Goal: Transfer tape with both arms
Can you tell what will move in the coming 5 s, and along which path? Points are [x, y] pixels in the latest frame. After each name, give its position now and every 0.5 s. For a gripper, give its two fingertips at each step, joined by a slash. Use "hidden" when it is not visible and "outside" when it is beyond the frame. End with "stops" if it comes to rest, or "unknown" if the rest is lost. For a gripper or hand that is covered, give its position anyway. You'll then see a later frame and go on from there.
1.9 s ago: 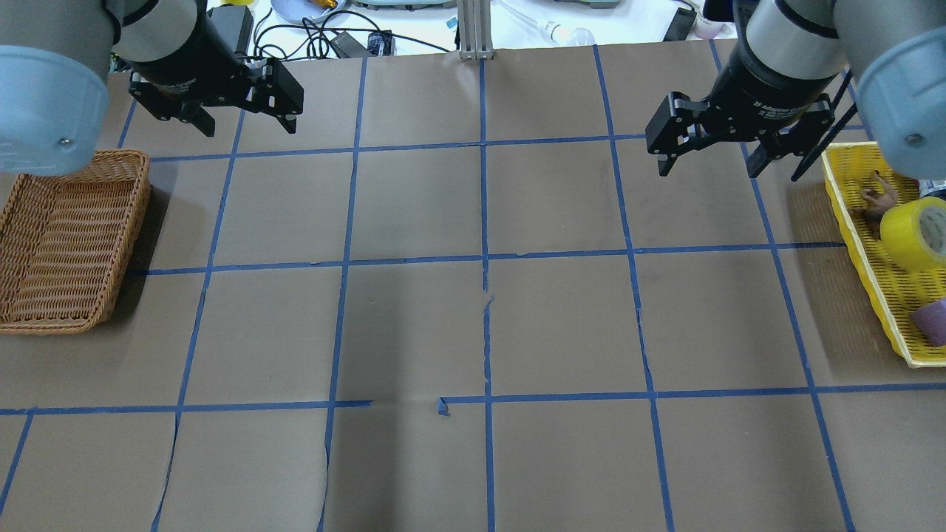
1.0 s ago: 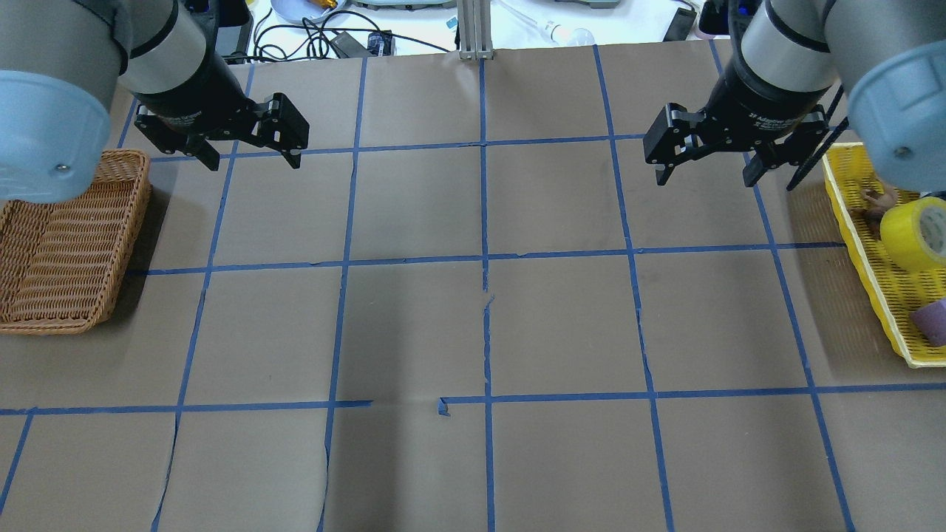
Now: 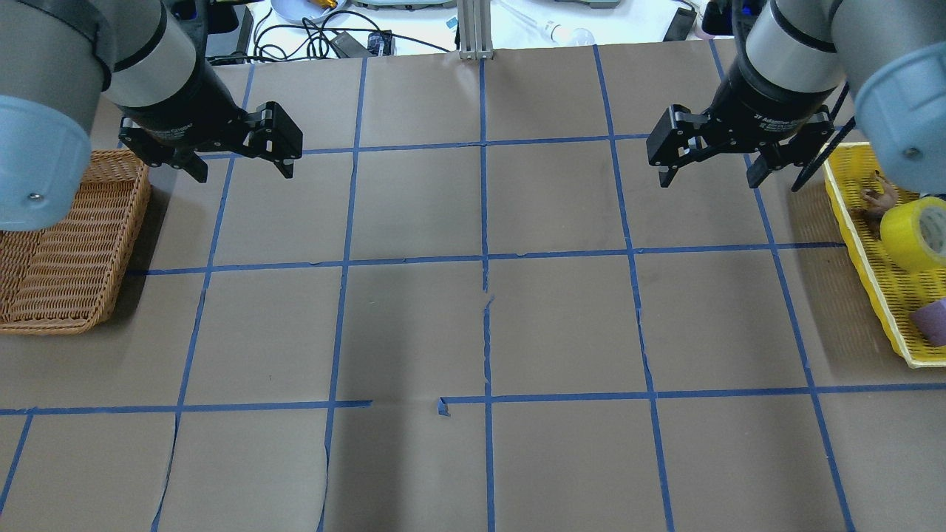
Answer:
yellow tape roll: [916, 233] [916, 233] [916, 233] [916, 233] [916, 233] [916, 233] [916, 233] [919, 228] [924, 218] [929, 201] [826, 176]
robot's left gripper: [211, 177]/[289, 171] [192, 171]/[273, 167] [191, 162]/[272, 157] [205, 172]/[284, 159] [195, 180]/[277, 168] [178, 153]/[263, 144] [166, 135]/[250, 126] [201, 125]/[278, 117] [206, 125]/[283, 118] stops
robot's right gripper: [665, 180]/[747, 182] [666, 180]/[747, 181] [665, 181]/[746, 179] [670, 179]/[751, 177] [772, 154]/[849, 155] [892, 162]/outside [920, 194]/outside [909, 212]/outside [907, 210]/[918, 213] [911, 184]/[922, 187] [810, 148]/[822, 153]

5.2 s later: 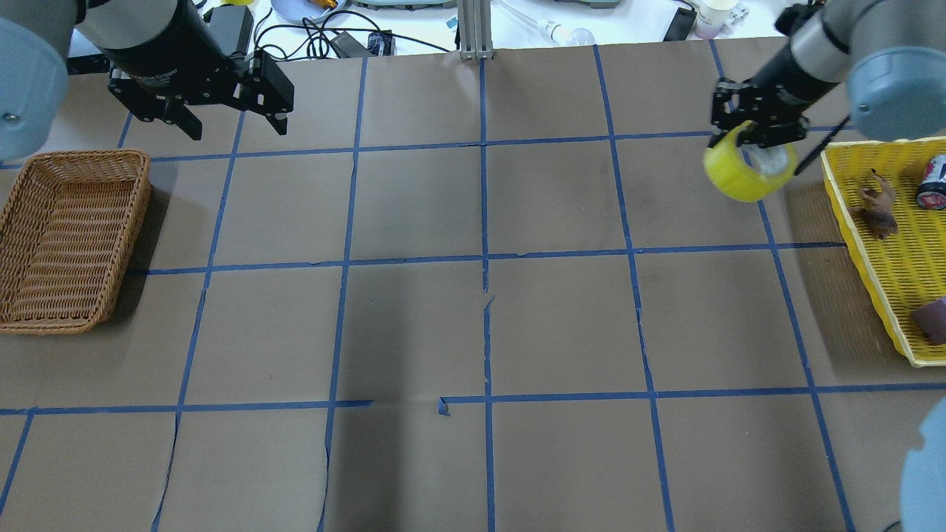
yellow tape roll: [749, 163] [567, 184] [525, 204] [500, 225] [485, 236] stops
robot's left gripper: [203, 134]/[282, 128] [202, 139]/[280, 131] [199, 138]/[277, 130] [198, 133]/[276, 126] [206, 140]/[283, 132] [234, 130]/[307, 122] [330, 156]/[395, 147] [401, 181]/[457, 172] [436, 209]/[482, 199] [440, 233]/[490, 223] [450, 234]/[480, 228]
robot's right gripper: [718, 143]/[730, 149] [544, 162]/[554, 170] [470, 186]/[478, 195] [470, 209]/[478, 217] [455, 198]/[480, 223] [490, 163]/[539, 189] [641, 145]/[713, 154] [686, 152]/[765, 148] [684, 152]/[761, 148] [683, 157]/[760, 153] [684, 165]/[761, 161]

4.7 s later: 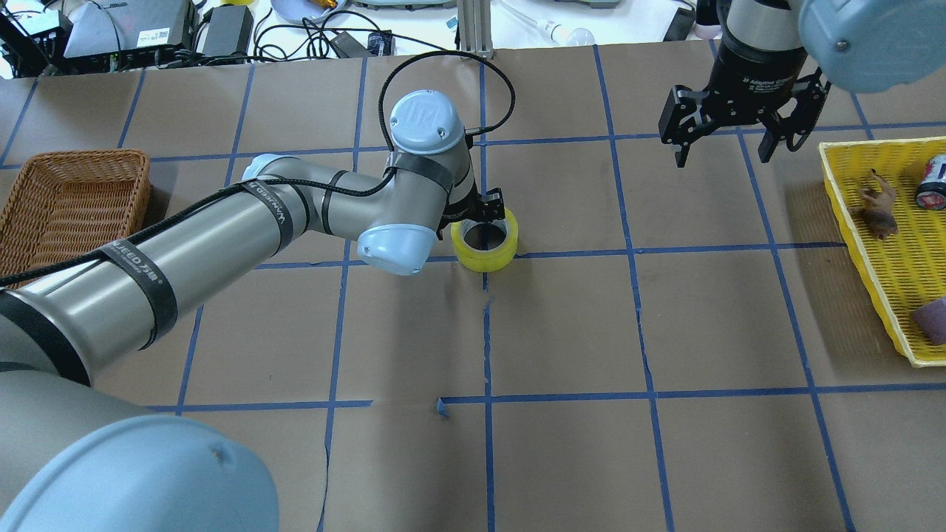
yellow tape roll: [485, 236] [485, 236] [481, 206] [407, 214] [330, 222] [229, 237] [129, 252] [41, 264] [49, 257] [57, 251] [67, 252]
robot's left gripper: [441, 234]/[488, 225] [457, 233]/[474, 230] [451, 211]/[463, 209] [376, 207]/[389, 207] [242, 231]/[256, 230] [83, 271]/[95, 271] [4, 265]/[15, 269] [12, 241]/[20, 246] [18, 227]/[27, 232] [35, 232]/[43, 236] [28, 224]/[49, 233]
robot's right gripper: [683, 161]/[760, 157] [685, 166]/[762, 161] [685, 165]/[763, 160] [682, 163]/[758, 160] [681, 150]/[758, 146] [681, 151]/[758, 146] [681, 153]/[757, 148] [668, 148]/[748, 144] [659, 162]/[741, 161] stops

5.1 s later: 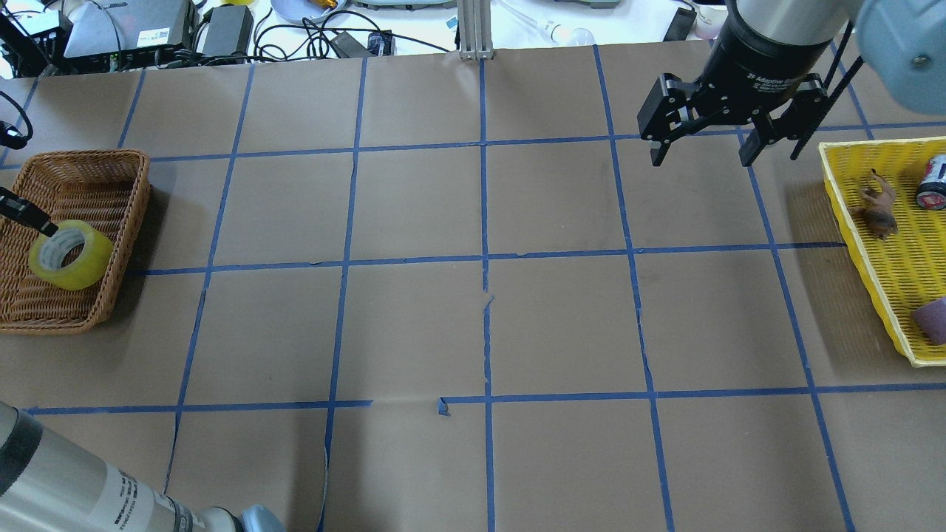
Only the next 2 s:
robot's left gripper: [29, 218]/[52, 228] [108, 163]/[140, 169] [241, 153]/[281, 152] [240, 156]/[300, 149] [231, 156]/[305, 144]
robot's right gripper: [658, 158]/[740, 159] [660, 143]/[742, 143] [650, 139]/[723, 140] [669, 148]/[747, 146] [665, 140]/[744, 139]

